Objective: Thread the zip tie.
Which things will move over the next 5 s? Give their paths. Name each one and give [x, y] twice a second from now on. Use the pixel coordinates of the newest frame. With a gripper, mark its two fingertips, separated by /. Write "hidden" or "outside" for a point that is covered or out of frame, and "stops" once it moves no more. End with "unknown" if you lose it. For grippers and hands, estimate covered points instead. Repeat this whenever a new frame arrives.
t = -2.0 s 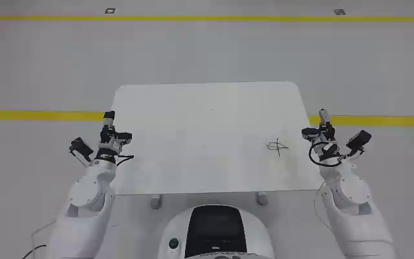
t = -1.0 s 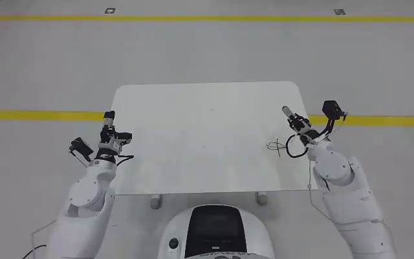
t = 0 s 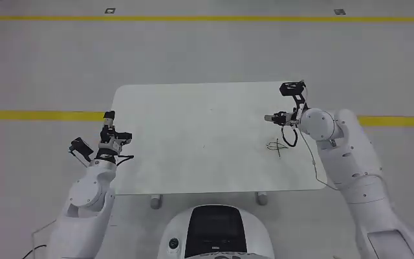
robot's right gripper: [262, 118]/[294, 115] [269, 128]/[300, 117] [265, 135]/[295, 124] [264, 130]/[297, 131] [263, 134]/[296, 132] [262, 139]/[294, 135] [262, 141]/[293, 136] [266, 143]/[290, 139] [269, 145]/[284, 143] [270, 147]/[282, 146] [272, 149]/[281, 149]

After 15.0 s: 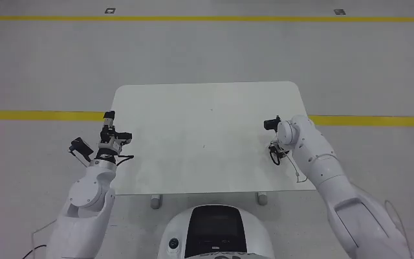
black zip tie: [278, 150] [279, 148] [280, 147] [281, 146] [281, 143] [278, 141] [275, 135] [274, 128] [272, 121] [270, 118] [271, 117]
robot's left gripper: [126, 134]/[110, 112] [126, 134]/[110, 112] [126, 134]/[110, 112] [126, 134]/[110, 112] [126, 134]/[110, 112] [126, 134]/[110, 112] [126, 134]/[110, 112] [126, 134]/[110, 112] [126, 134]/[110, 112] [126, 134]/[110, 112] [145, 136]/[141, 118]
robot's right gripper: [275, 154]/[277, 153] [277, 151]/[277, 151] [281, 150]/[282, 150] [281, 148]/[281, 148] [279, 146]/[280, 146] [279, 145]/[279, 145] [271, 134]/[271, 134] [270, 128]/[270, 128] [268, 121]/[268, 121] [266, 121]/[266, 121] [267, 118]/[267, 118]

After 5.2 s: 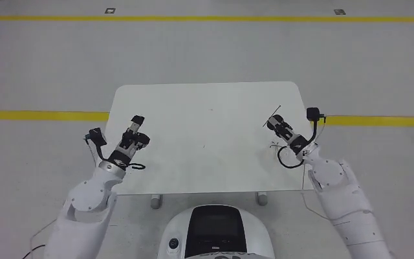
black zip tie: [272, 116] [271, 116] [270, 116] [265, 116] [259, 117] [253, 119] [246, 121] [242, 123] [242, 126] [242, 128] [245, 139]
robot's left gripper: [144, 136]/[140, 117] [177, 146]/[185, 135] [177, 146]/[186, 136] [177, 146]/[186, 136] [183, 148]/[194, 141] [211, 160]/[226, 158] [218, 161]/[232, 159] [230, 163]/[244, 161] [231, 161]/[237, 153] [230, 158]/[235, 148] [237, 158]/[240, 147]
robot's right gripper: [268, 117]/[268, 118] [267, 118]/[267, 118] [266, 118]/[266, 118] [261, 117]/[261, 117] [258, 117]/[258, 118] [248, 121]/[248, 122] [244, 122]/[244, 122] [239, 123]/[239, 123] [239, 128]/[238, 128] [239, 129]/[239, 129] [244, 141]/[244, 141]

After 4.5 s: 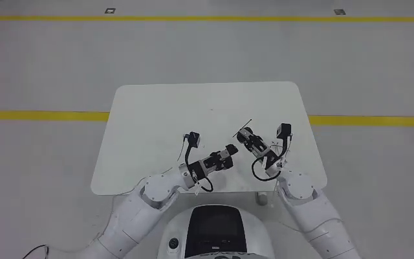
black zip tie: [242, 128] [245, 139] [246, 142] [245, 144] [245, 144] [244, 145] [244, 145] [244, 146] [243, 148] stops
robot's left gripper: [230, 158]/[235, 148] [237, 158]/[240, 147] [236, 160]/[242, 151] [234, 159]/[239, 149] [240, 156]/[242, 152] [241, 156]/[242, 154] [240, 155]/[241, 153] [240, 155]/[240, 155] [237, 155]/[237, 155] [238, 160]/[238, 159] [238, 160]/[238, 159]
robot's right gripper: [239, 129]/[239, 129] [244, 141]/[244, 141] [244, 141]/[243, 141] [243, 144]/[243, 144] [244, 144]/[244, 144] [242, 145]/[242, 145] [242, 146]/[242, 146] [241, 147]/[241, 147] [251, 141]/[246, 151] stops

